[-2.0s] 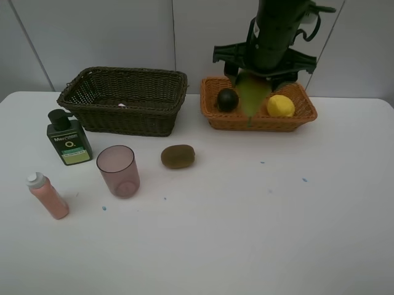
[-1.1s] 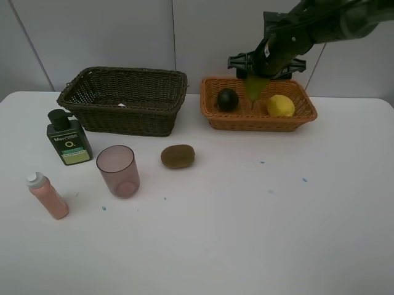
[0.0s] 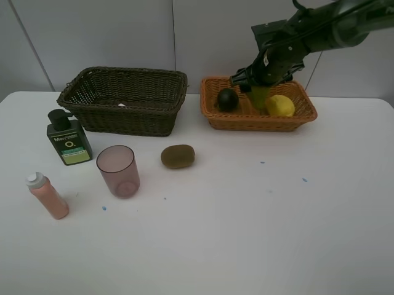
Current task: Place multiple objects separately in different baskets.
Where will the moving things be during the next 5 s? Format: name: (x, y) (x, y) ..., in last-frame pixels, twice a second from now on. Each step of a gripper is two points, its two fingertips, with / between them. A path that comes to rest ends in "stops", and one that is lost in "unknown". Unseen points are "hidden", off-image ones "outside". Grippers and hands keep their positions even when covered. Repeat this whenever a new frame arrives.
green pear: (259, 94) (258, 95) (252, 95) stops
right gripper: (245, 93)/(273, 88) (244, 94)/(273, 89) (239, 92)/(267, 90) (236, 91)/(270, 90) (235, 87)/(272, 86) (227, 82)/(268, 81) (204, 97)/(233, 86) (189, 121)/(208, 105) (185, 141)/(202, 127) (181, 162)/(195, 149) (172, 174)/(186, 157)

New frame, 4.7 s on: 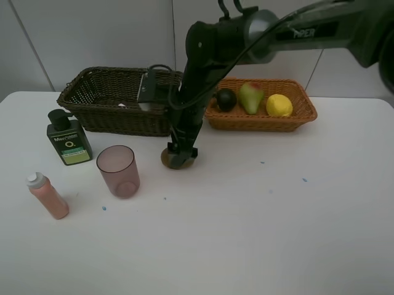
brown kiwi: (178, 156) (178, 156) (178, 156) (178, 156) (178, 158) (180, 145) (193, 115) (232, 68) (265, 52) (266, 71) (266, 92)
right gripper: (174, 168)/(188, 154) (171, 178)/(185, 160) (175, 175)/(188, 158) (176, 173)/(188, 159) (178, 171)/(187, 158) (181, 158)/(190, 145) (195, 129)/(205, 118) (230, 79)/(243, 69) (252, 57)/(272, 49) (255, 72)/(276, 68) (254, 83)/(281, 82)

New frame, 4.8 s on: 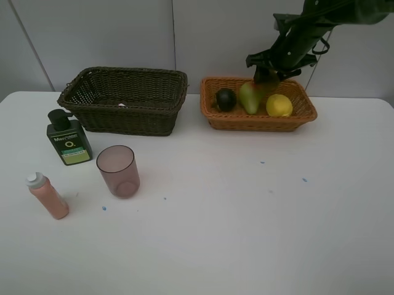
brown kiwi: (267, 83) (265, 109) stops
right gripper: (256, 82)/(279, 81) (249, 84)/(284, 83) (242, 68)/(282, 67) (273, 31)/(322, 29) (359, 24)/(384, 24) outside outside outside outside outside outside

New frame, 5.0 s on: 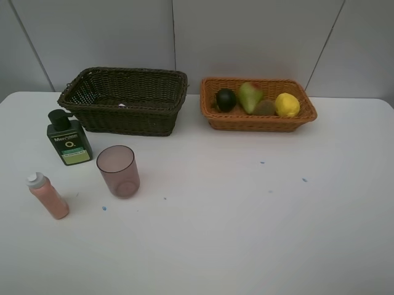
left gripper: outside outside outside outside outside (19, 92)/(22, 84) (31, 111)/(37, 104) (36, 133)/(39, 120) (49, 134)/(43, 100) (66, 136)/(62, 105) (62, 140)/(60, 108)

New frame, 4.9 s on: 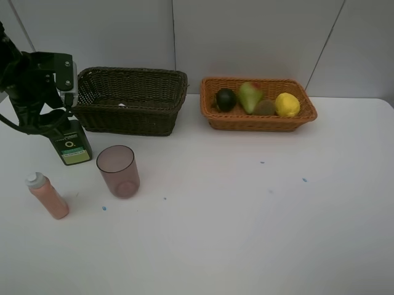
dark green pump bottle: (69, 139) (69, 139) (69, 139) (68, 139) (57, 115) (53, 56) (81, 50) (97, 76) (92, 91) (98, 90) (103, 89)
left gripper: (61, 138)/(59, 106) (65, 149)/(65, 118) (69, 148)/(69, 123) (67, 146)/(68, 131) (56, 123)/(58, 109) (50, 64)/(55, 50) (76, 59)/(87, 48) (90, 84)/(102, 74) (85, 97)/(99, 88) (84, 96)/(104, 83) (85, 91)/(108, 76)

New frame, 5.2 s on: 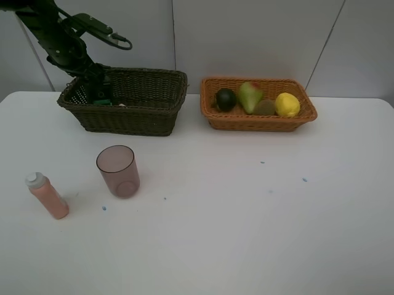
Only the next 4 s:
left gripper: (85, 90)/(106, 75) (85, 51)/(91, 44) (69, 28)/(76, 20) (69, 85)/(78, 77) (84, 133)/(94, 126) (97, 152)/(106, 145) (108, 163)/(116, 157) (113, 169)/(121, 163) (116, 172)/(122, 167)

